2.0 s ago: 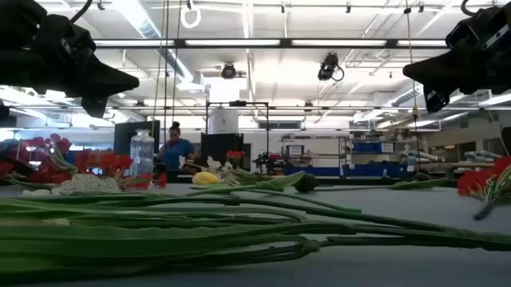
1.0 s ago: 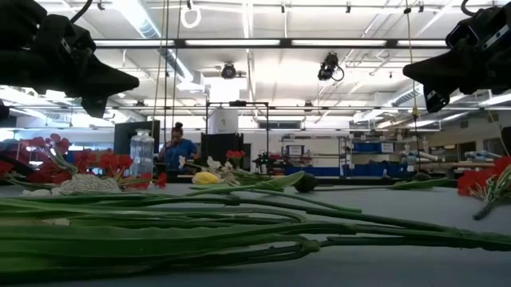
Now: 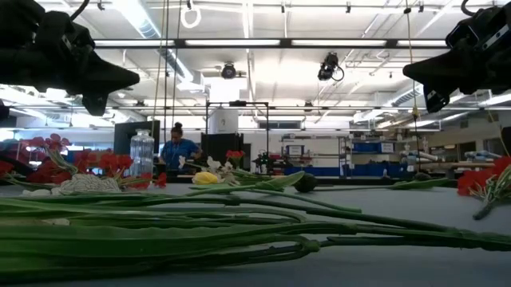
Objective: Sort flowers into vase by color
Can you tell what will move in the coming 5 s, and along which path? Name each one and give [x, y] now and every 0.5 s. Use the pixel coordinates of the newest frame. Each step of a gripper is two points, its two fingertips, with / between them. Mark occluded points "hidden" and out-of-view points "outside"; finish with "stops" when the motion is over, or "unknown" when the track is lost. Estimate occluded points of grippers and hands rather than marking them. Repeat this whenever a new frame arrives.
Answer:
white flower bunch: [235, 175] [235, 175] [235, 175] [235, 175] [235, 175] [235, 175] [236, 176] [235, 165] [246, 121] [277, 50] [293, 22]
robot's left gripper: [138, 79]/[137, 77] [138, 57]/[137, 54] [141, 53]/[140, 39] [186, 86]/[196, 72] [229, 117]/[237, 114] [235, 162]/[240, 164] [236, 183]/[239, 185] [231, 182]/[230, 183] [246, 118]/[245, 119] [272, 50]/[270, 51] [287, 25]/[285, 27]
robot's right gripper: [403, 71]/[402, 73] [396, 49]/[396, 51] [395, 61]/[395, 62] [393, 70]/[393, 71] [391, 80]/[391, 84] [391, 74]/[391, 90] [392, 71]/[391, 92] [392, 72]/[391, 90] [392, 63]/[391, 82] [368, 25]/[366, 53] outside/[313, 34]

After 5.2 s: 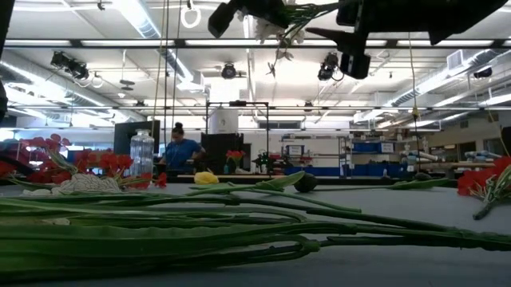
white flower bunch: [294, 19] [305, 16] [317, 12] [319, 9] [321, 6] [307, 4] [268, 2] [223, 3] [197, 4] [195, 5] [183, 13]
robot's left gripper: [288, 24]/[286, 26] [294, 14]/[289, 23] [250, 15]/outside outside outside outside outside outside outside outside [194, 11]/[194, 10]
robot's right gripper: outside/[305, 30] [301, 16]/[301, 19] [306, 33]/[306, 35] [306, 13]/[306, 14] [306, 11]/[307, 12] [306, 10]/[308, 20] outside/[353, 13] outside outside stops

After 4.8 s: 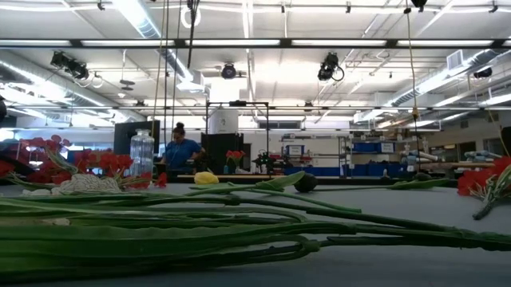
white flower bunch: [193, 6] [168, 22] [142, 37] [143, 54] [143, 53] [143, 53] [145, 55] [145, 63] [146, 76] [146, 90] [147, 100]
robot's left gripper: outside [180, 39]/[181, 39] [147, 51]/[148, 51] [147, 64]/[148, 64] [147, 63]/[148, 63] [147, 63]/[148, 63] [150, 64]/[151, 64] [146, 75]/[147, 74] [150, 82]/[151, 82] [151, 93]/[157, 92] [144, 97]/[156, 95]

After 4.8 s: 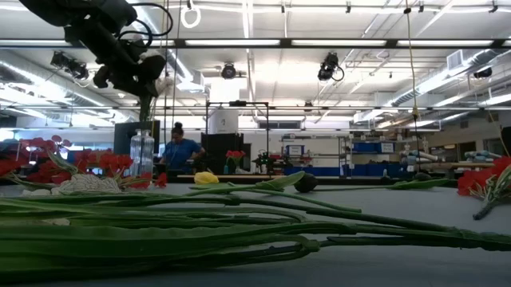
robot's left gripper: [147, 97]/[157, 96] [136, 99]/[149, 96] [121, 103]/[136, 99] [117, 106]/[133, 95] [125, 113]/[143, 99] [144, 121]/[163, 105] [158, 129]/[179, 111] [228, 116]/[242, 89] [248, 129]/[261, 109] [230, 156]/[241, 144] [230, 167]/[242, 155]

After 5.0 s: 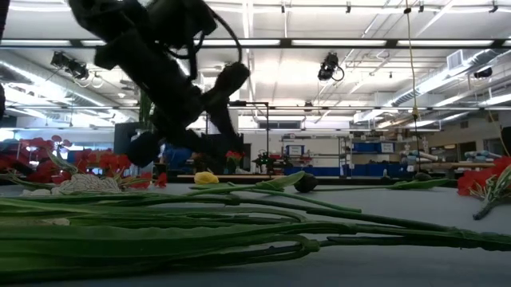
yellow tulip: [252, 191] [252, 192] [252, 193] [243, 193] [236, 194] [236, 194] [236, 194] [232, 192] [212, 172] [200, 144] [201, 105]
dark purple tulip: [271, 185] [271, 185] [271, 185] [271, 185] [271, 185] [271, 185] [271, 185] [271, 185] [261, 181] [258, 180] [263, 184]
robot's left gripper: [230, 167]/[242, 155] [239, 189]/[248, 182] [227, 193]/[237, 187] [226, 191]/[236, 185] [222, 181]/[232, 177] [211, 168]/[224, 163] [205, 185]/[231, 176] [203, 200]/[217, 196] [212, 184]/[214, 184] [224, 125]/[225, 124] [224, 48]/[225, 48]

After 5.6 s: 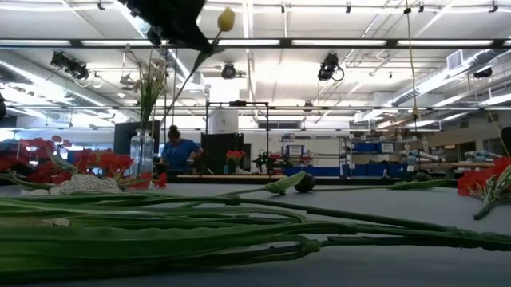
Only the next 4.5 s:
yellow tulip: [202, 57] [181, 55] [160, 52] [144, 50] [143, 53] [142, 55] [140, 70] [137, 87] [137, 97] [137, 99]
robot's left gripper: [211, 50]/[211, 50] [174, 27]/[175, 27] [153, 13]/[153, 12] [147, 29]/[147, 29] [144, 27]/[145, 27] [145, 35]/[145, 35] [143, 49]/[143, 49] [136, 70]/[140, 69] [132, 85]/[141, 82] [127, 104]/[135, 94]

